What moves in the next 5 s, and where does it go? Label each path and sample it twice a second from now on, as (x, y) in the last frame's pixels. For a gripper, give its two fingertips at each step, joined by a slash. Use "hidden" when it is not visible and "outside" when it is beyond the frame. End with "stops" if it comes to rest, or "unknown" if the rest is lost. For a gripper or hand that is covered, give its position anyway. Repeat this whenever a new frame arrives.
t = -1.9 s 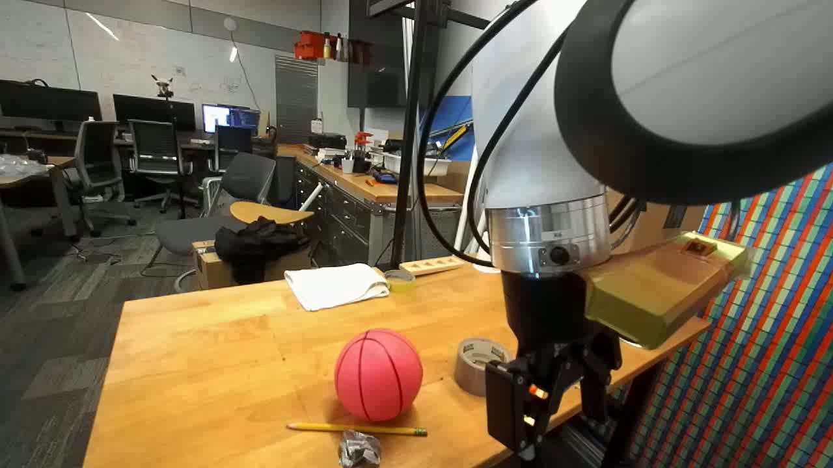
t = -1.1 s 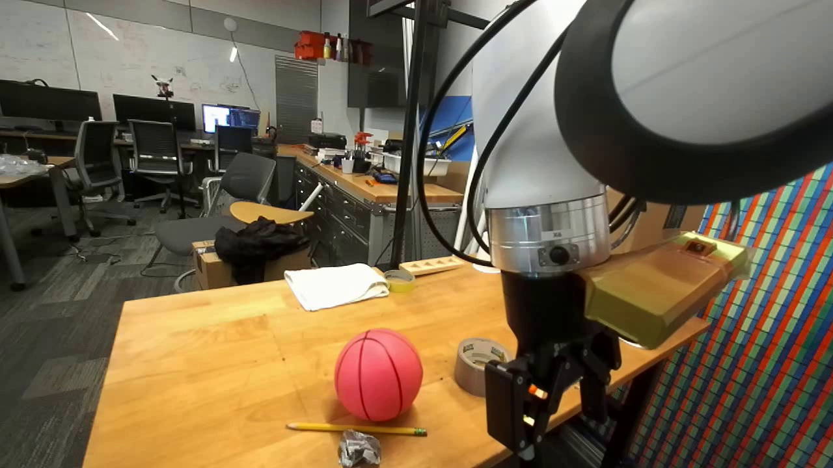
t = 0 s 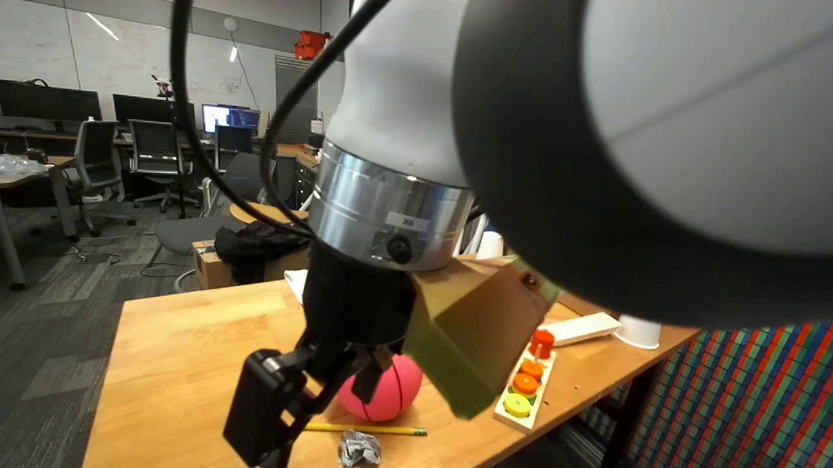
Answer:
pink mini basketball: (379, 374) (379, 374) (379, 374) (396, 366) (420, 333) (412, 311) hidden (398, 300) (401, 301) (399, 295) (386, 284)
gripper: (361, 396)/(278, 465) (278, 426)/outside (285, 459)/outside (367, 395)/(332, 445) (424, 284)/(396, 323) (427, 286)/(389, 325) (346, 342)/(288, 381) (325, 345)/(264, 381) (321, 341)/(263, 368) (314, 310)/(263, 329) (318, 306)/(273, 323)

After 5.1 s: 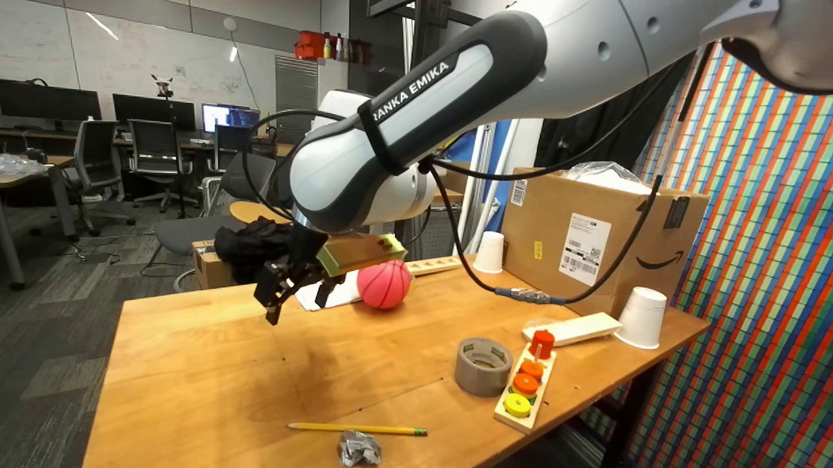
pink mini basketball: (384, 282) (394, 291) (406, 281) (435, 282) (487, 308) (478, 315) (455, 314) (457, 315) (469, 315) (486, 313) (492, 310)
gripper: (318, 306)/(273, 322) (321, 298)/(280, 313) (363, 298)/(327, 312) (449, 250)/(415, 267) (524, 227)/(484, 253) (521, 258)/(473, 297) (448, 282)/(399, 320) (388, 313)/(340, 351) (405, 323)/(366, 350) (475, 307)/(442, 328) (505, 234)/(470, 263)

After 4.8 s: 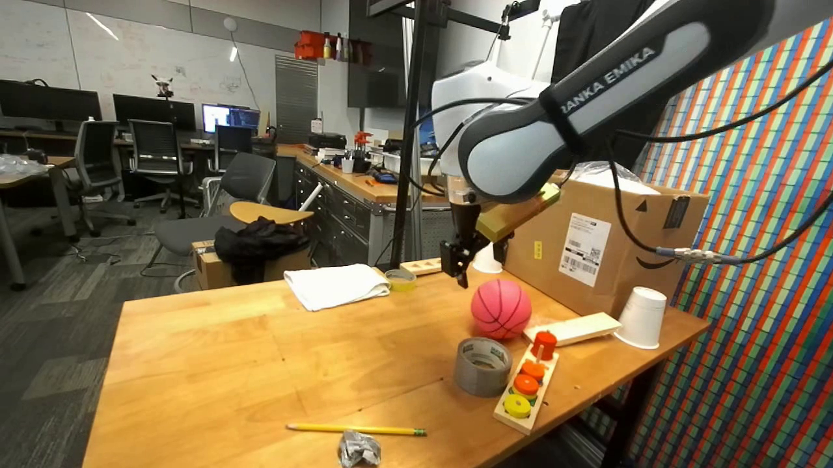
pink mini basketball: (501, 309) (478, 311) (458, 312) (459, 315) (474, 316) (485, 314) (500, 310) (509, 300) (499, 304) (472, 313) (444, 324)
gripper: (497, 260)/(465, 284) (501, 231)/(463, 264) (442, 288)/(394, 321) (388, 347)/(336, 384) (398, 355)/(353, 391) (436, 348)/(400, 376) (494, 313)/(463, 330) (520, 258)/(490, 280) (484, 274)/(452, 305) (445, 305)/(408, 340) (403, 336)/(362, 372)

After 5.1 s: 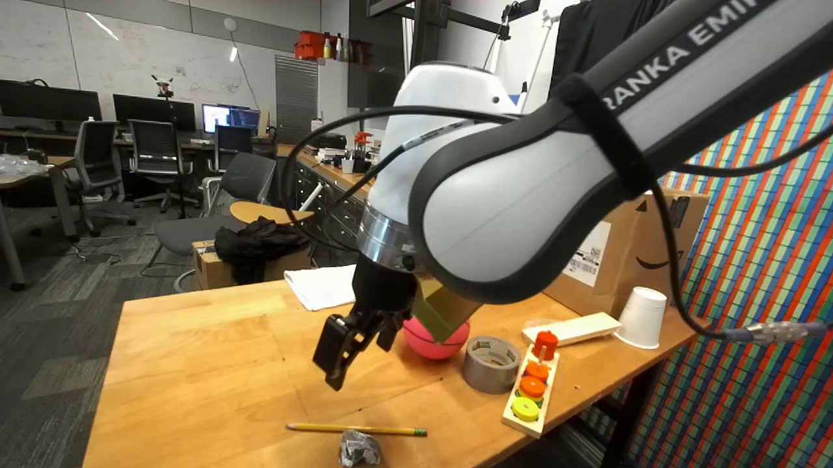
pink mini basketball: (436, 326) (442, 322) (454, 317) (474, 310) (489, 304) (493, 305) (470, 309) (467, 311) (480, 311) stops
gripper: (381, 347)/(336, 383) (323, 387)/(268, 425) (345, 382)/(298, 412) (426, 350)/(391, 368) (491, 264)/(462, 284) (496, 231)/(466, 261) (449, 256)/(416, 294) (410, 279)/(375, 324) (384, 295)/(354, 341) (422, 288)/(418, 327) (442, 297)/(457, 330)

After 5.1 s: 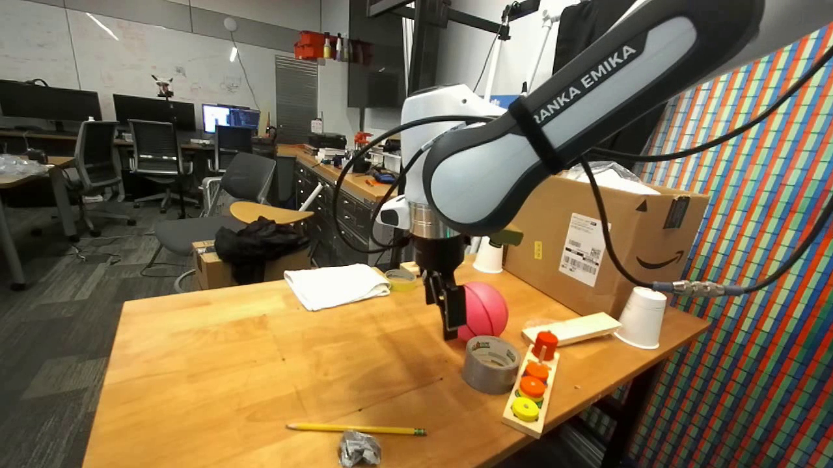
pink mini basketball: (476, 312) (476, 312) (475, 313) (477, 313) (501, 314) (470, 313) (436, 315) (402, 317) (422, 360) (444, 386) (443, 373)
gripper: (432, 304)/(450, 336) (419, 319)/(448, 349) (424, 323)/(455, 350) (430, 319)/(459, 342) (487, 295)/(517, 314) (545, 242)/(576, 272) (540, 235)/(562, 282) (431, 262)/(446, 326) (350, 297)/(361, 366) (307, 317)/(319, 381) (303, 333)/(317, 390)

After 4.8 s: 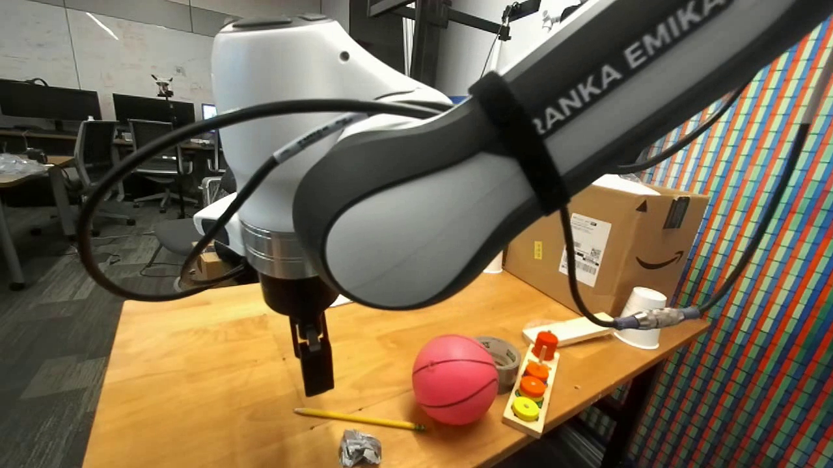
pink mini basketball: (456, 380) (425, 364) (407, 349) (419, 345) (435, 343) (438, 331) (435, 331) (433, 329) (434, 324) (449, 312) (468, 310)
gripper: (302, 329)/(316, 388) (315, 336)/(330, 390) (342, 336)/(363, 385) (346, 353)/(376, 395) (396, 341)/(427, 371) (402, 317)/(434, 342) (400, 314)/(431, 339) (397, 305)/(426, 332) (408, 298)/(433, 323) (449, 252)/(469, 278) (480, 231)/(495, 268)

